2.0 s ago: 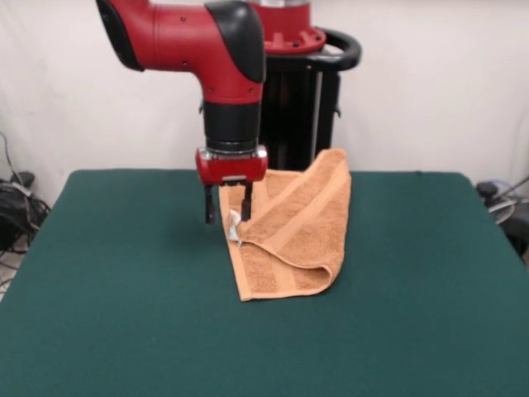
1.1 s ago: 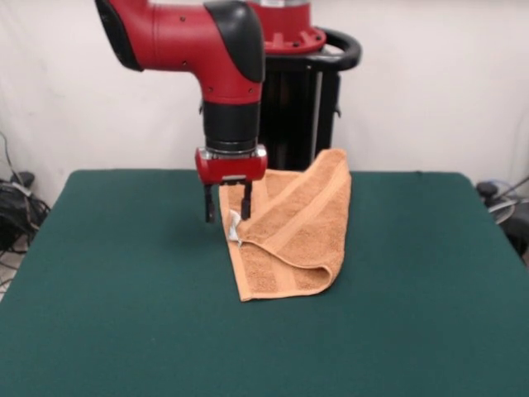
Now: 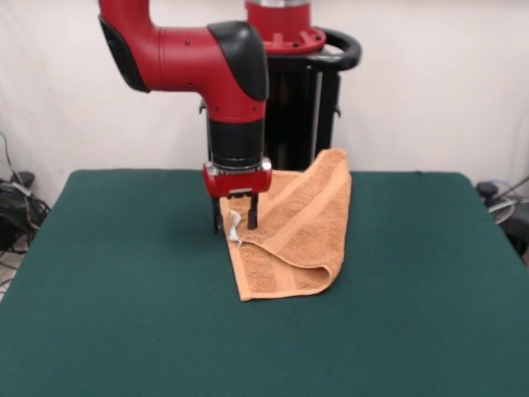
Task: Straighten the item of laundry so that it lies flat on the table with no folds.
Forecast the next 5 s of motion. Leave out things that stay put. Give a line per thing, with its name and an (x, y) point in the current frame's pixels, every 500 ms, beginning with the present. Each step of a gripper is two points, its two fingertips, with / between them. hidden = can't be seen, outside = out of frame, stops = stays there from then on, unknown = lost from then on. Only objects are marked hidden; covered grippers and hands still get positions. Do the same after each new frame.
orange towel: (288, 227) (286, 227) (285, 227) (285, 227) (285, 228) (283, 229) (285, 227) (288, 225) (288, 224) (281, 229) (276, 232)
robot gripper: (217, 232)/(252, 228) (228, 231)/(247, 229) (232, 231)/(245, 230) (232, 231)/(245, 230) (230, 230)/(243, 229) (230, 223)/(243, 223) (238, 213)/(250, 213) (247, 205)/(258, 205) (247, 202)/(259, 202) (231, 204)/(257, 202) (222, 204)/(256, 201)

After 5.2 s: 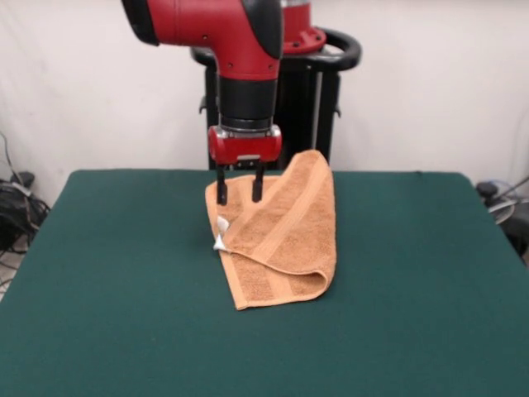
robot gripper: (222, 204)/(256, 201) (226, 212)/(260, 208) (229, 218)/(262, 213) (225, 219)/(259, 215) (220, 221)/(253, 217) (221, 221)/(254, 217) (228, 222)/(261, 218) (236, 224)/(269, 219) (236, 225)/(268, 220) (228, 224)/(260, 220) (224, 225)/(257, 220)

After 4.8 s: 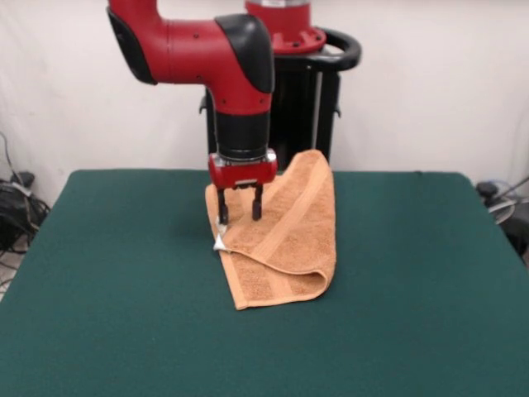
robot gripper: (223, 224)/(256, 219) (225, 227)/(258, 222) (225, 228)/(258, 222) (225, 228)/(258, 222) (226, 229)/(258, 223) (226, 229)/(259, 223) (227, 230)/(260, 223) (228, 229)/(261, 223) (228, 229)/(261, 223) (240, 226)/(257, 224) (247, 224)/(260, 223)

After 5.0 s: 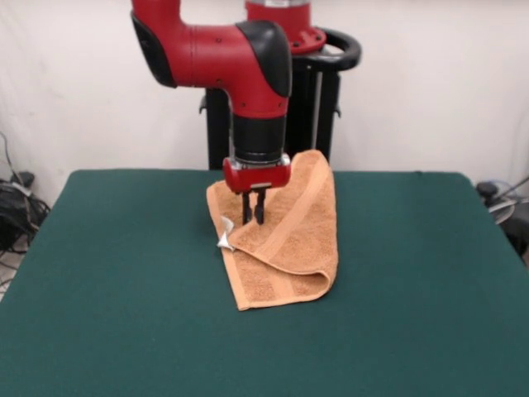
robot gripper: (247, 224)/(260, 223) (250, 222)/(262, 221) (254, 205)/(266, 204) (270, 197)/(283, 197) (297, 190)/(310, 190) (320, 164)/(332, 165) (324, 154)/(337, 155) (326, 161)/(339, 163) (335, 163)/(347, 165) (339, 163)/(351, 165) (339, 163)/(351, 165)

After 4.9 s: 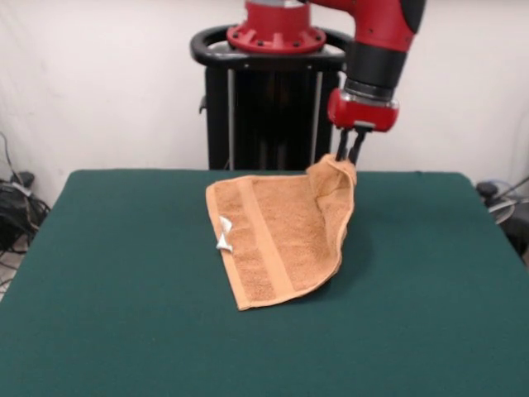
orange towel: (287, 229) (287, 229) (286, 230) (288, 229) (290, 229) (292, 229) (293, 229) (299, 227) stops
robot gripper: (339, 163)/(351, 165) (339, 163)/(351, 166) (338, 165)/(350, 168) (344, 163)/(356, 166) (352, 162)/(364, 165) (356, 162)/(368, 165) (363, 165)/(375, 167) (388, 168)/(400, 170) (395, 171)/(408, 173) (389, 177)/(402, 179) (386, 181)/(398, 183)

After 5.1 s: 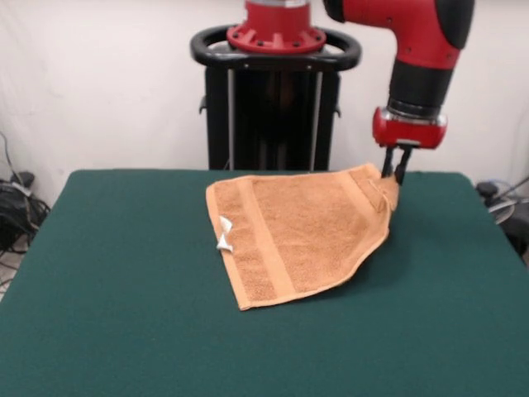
orange towel: (301, 231) (308, 229) (320, 233) stops
robot gripper: (385, 181)/(398, 184) (407, 188)/(418, 191) (401, 193)/(436, 198) (405, 193)/(441, 198) (356, 181)/(395, 186) (311, 165)/(351, 170) (305, 159)/(346, 164) (300, 156)/(340, 161) (299, 154)/(339, 158) (294, 151)/(331, 156) (277, 150)/(313, 155)

